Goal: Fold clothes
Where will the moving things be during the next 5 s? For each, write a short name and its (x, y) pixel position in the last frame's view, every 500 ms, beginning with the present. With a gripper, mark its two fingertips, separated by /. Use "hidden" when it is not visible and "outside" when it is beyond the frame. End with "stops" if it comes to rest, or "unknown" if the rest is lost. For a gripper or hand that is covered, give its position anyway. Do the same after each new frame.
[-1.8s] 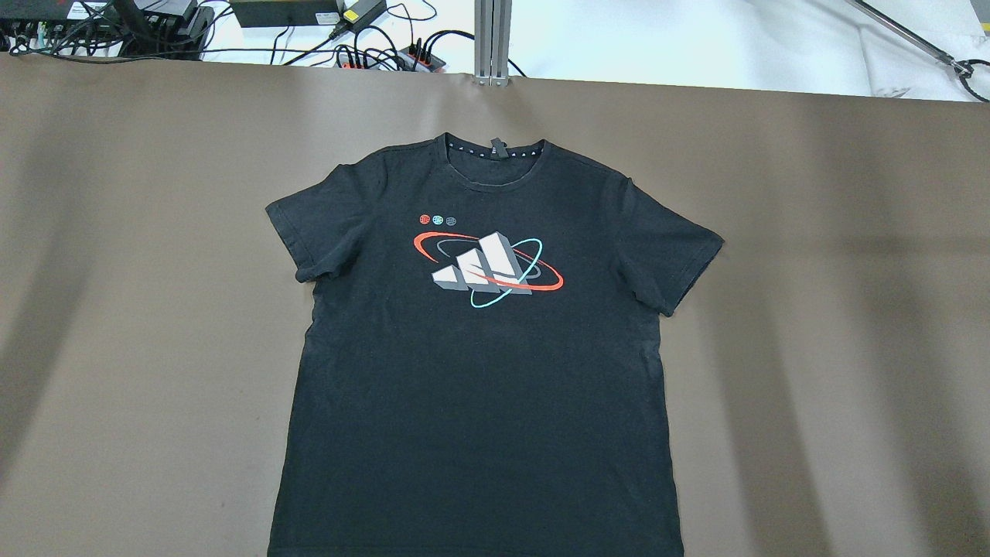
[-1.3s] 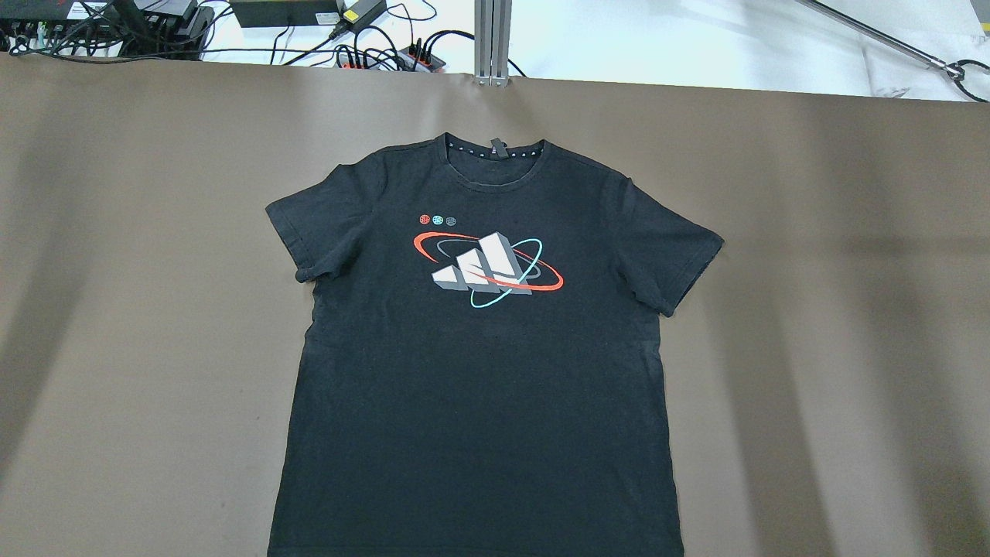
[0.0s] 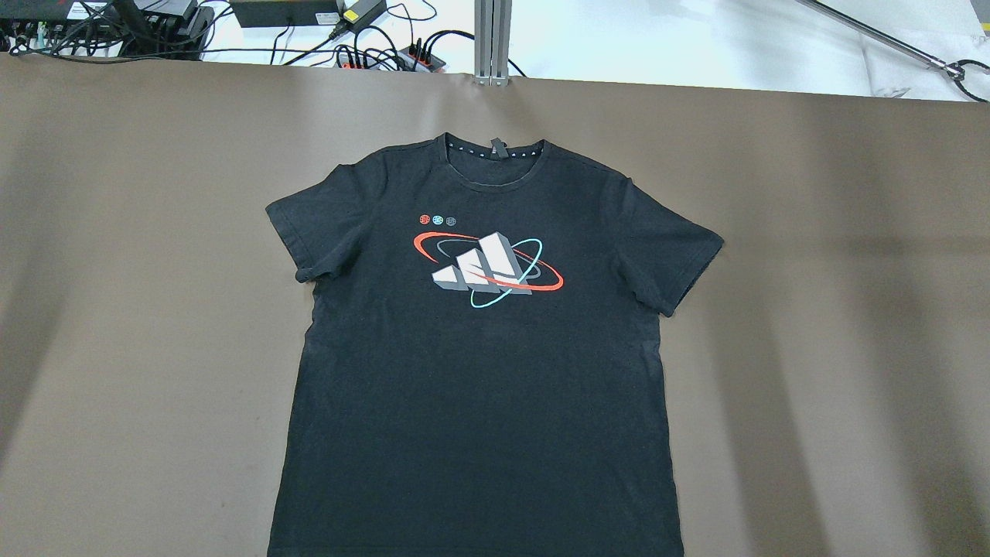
robot's right gripper: (988, 222)/outside (849, 216)/(904, 202) (732, 231)/(778, 217) (709, 241)/(744, 229) (709, 245)/(740, 234) (714, 246)/(722, 243) (689, 235)/(690, 235) (618, 245)/(619, 245) (575, 238)/(576, 238) (572, 233)/(573, 233) (551, 239)/(584, 236)

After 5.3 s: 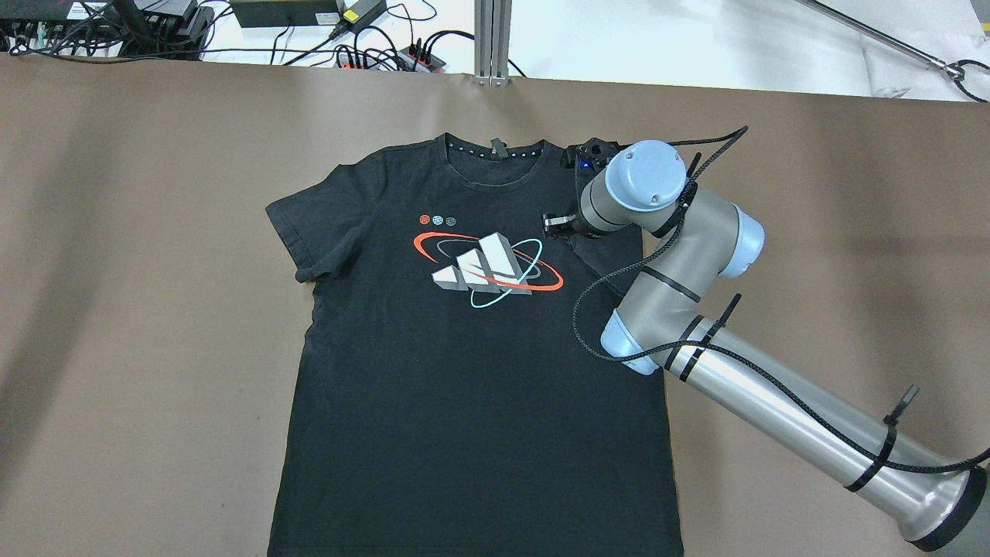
robot's left gripper: outside/(5, 155) (123, 165)/(172, 179) (206, 191)/(236, 197) (260, 203)/(281, 206) (269, 207)/(277, 208) (282, 199)/(283, 199) (336, 211)/(336, 211) (377, 211)/(378, 211) (390, 206)/(390, 206) (397, 221)/(398, 221) (393, 221)/(404, 220)
robot's right gripper: (542, 242)/(588, 240) (542, 247)/(591, 245) (547, 250)/(595, 248) (551, 253)/(599, 251) (547, 256)/(595, 254) (548, 257)/(596, 255) (555, 260)/(603, 257) (559, 262)/(607, 259) stops

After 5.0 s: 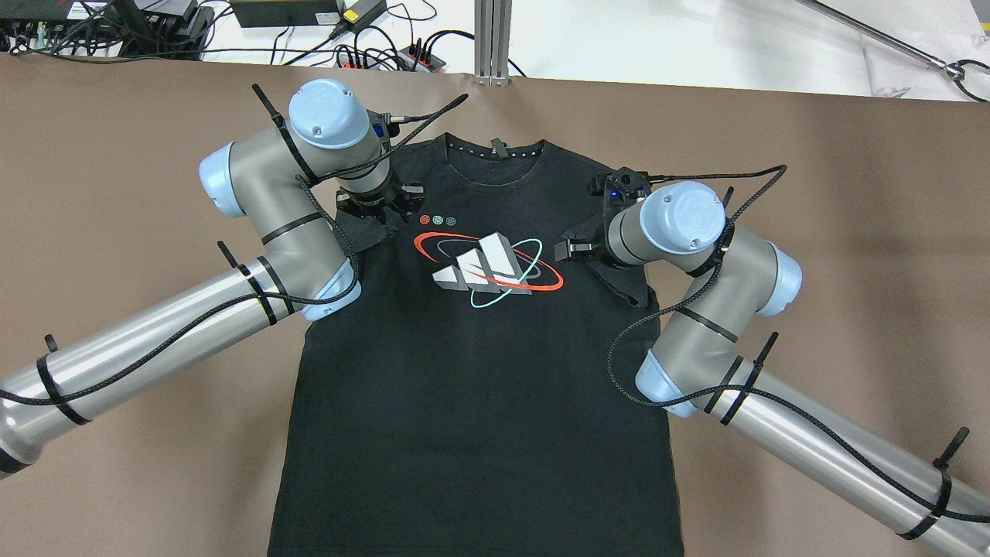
robot's left gripper: (392, 221)/(404, 220) (327, 243)/(375, 239) (323, 274)/(373, 271) (322, 261)/(372, 259) (340, 251)/(389, 249) (340, 262)/(389, 260) (327, 287)/(376, 284) (317, 318)/(368, 312) (281, 343)/(335, 334) (275, 344)/(329, 335) (273, 342)/(327, 333)
robot's right gripper: (566, 261)/(614, 258) (566, 262)/(614, 259) (569, 267)/(617, 264) (564, 280)/(612, 276) (560, 289)/(608, 284) (558, 288)/(606, 284) (561, 291)/(608, 286) (584, 305)/(634, 300) (598, 338)/(651, 336) (564, 299)/(616, 299) (571, 281)/(621, 280)

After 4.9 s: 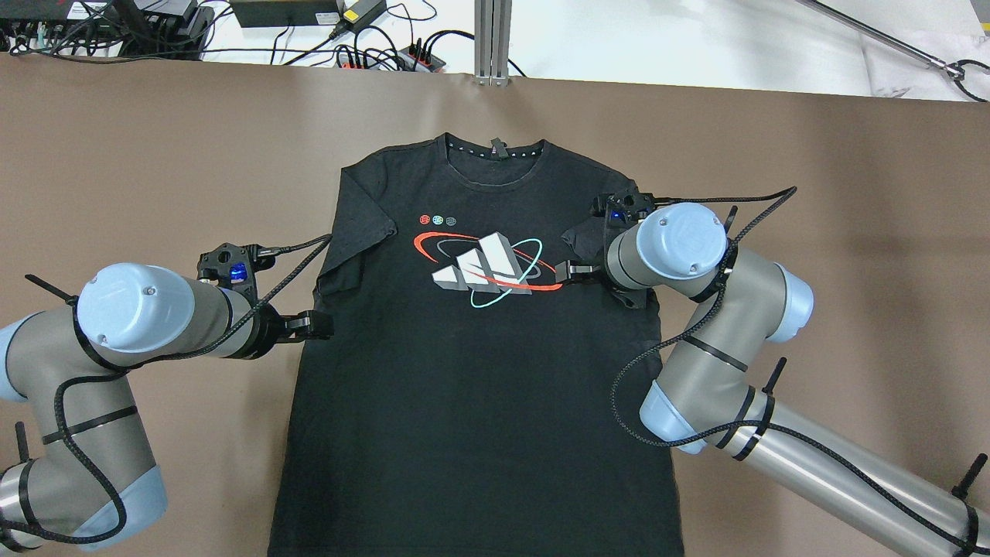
robot's left gripper: (273, 343)/(327, 334) (273, 342)/(328, 333) (272, 342)/(328, 333) (269, 344)/(326, 334) (270, 344)/(326, 334) (267, 348)/(323, 336) (277, 371)/(332, 352) (282, 378)/(337, 359) stops
robot's right gripper: (569, 282)/(620, 281) (579, 286)/(628, 285) (586, 298)/(634, 297) (585, 313)/(634, 311) (594, 341)/(644, 340) (633, 390)/(685, 401) (666, 473)/(718, 498) (668, 547)/outside (655, 543)/outside (660, 555)/outside outside

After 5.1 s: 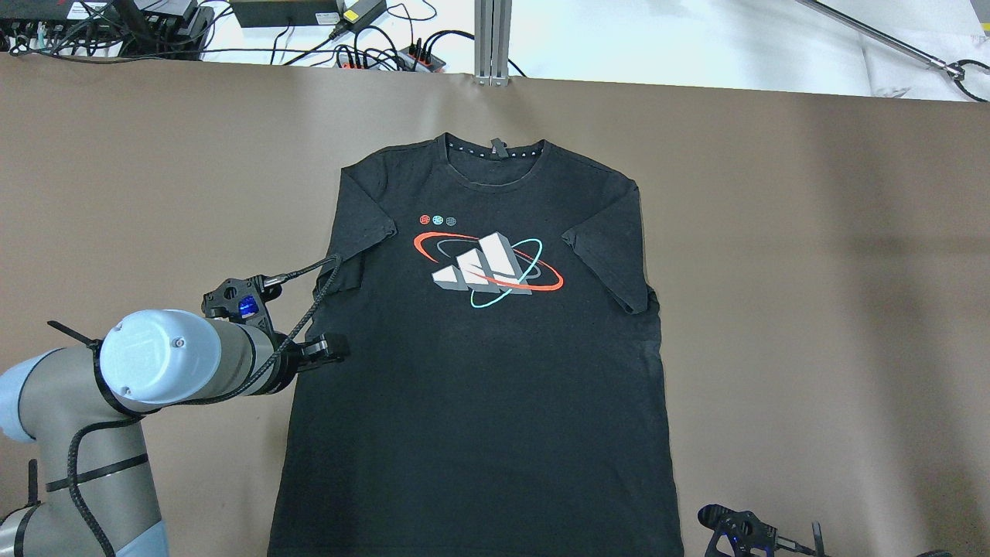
robot's left gripper: (286, 375)/(341, 356) (285, 374)/(340, 355) (285, 372)/(340, 353) (281, 400)/(334, 375) (251, 503)/(303, 477) (258, 543)/(292, 527) outside/(289, 549) outside outside/(266, 555) (268, 536)/(269, 535) (288, 419)/(290, 419)
robot's right gripper: outside outside outside outside outside outside outside outside outside (693, 536)/(693, 536) (696, 397)/(696, 397)

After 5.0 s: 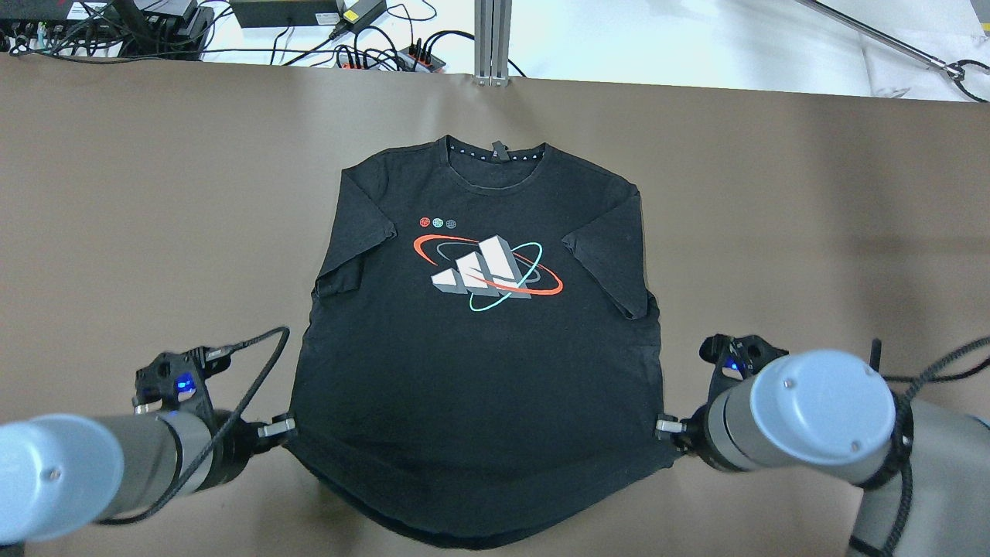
black graphic T-shirt: (481, 344) (489, 284) (488, 269) (486, 254) (486, 245) (486, 243) (486, 243) (486, 243) (486, 243) (489, 253) (514, 334)
robot's left gripper: (289, 413)/(291, 413) (291, 280)/(292, 280) (293, 214)/(294, 214) (314, 165)/(315, 164) (321, 150)/(333, 146) (302, 152)/(345, 134) (300, 151)/(345, 131) (299, 151)/(345, 131) (297, 151)/(342, 132) (289, 159)/(333, 140) (288, 161)/(333, 142)
robot's right gripper: (697, 390)/(697, 390) (709, 263)/(709, 263) (698, 209)/(699, 209) (672, 181)/(672, 181) (662, 166)/(676, 169) (646, 178)/(683, 189) (638, 291)/(677, 305) (634, 333)/(670, 346) (643, 335)/(658, 342) (658, 372)/(660, 373) (619, 546)/(620, 547)

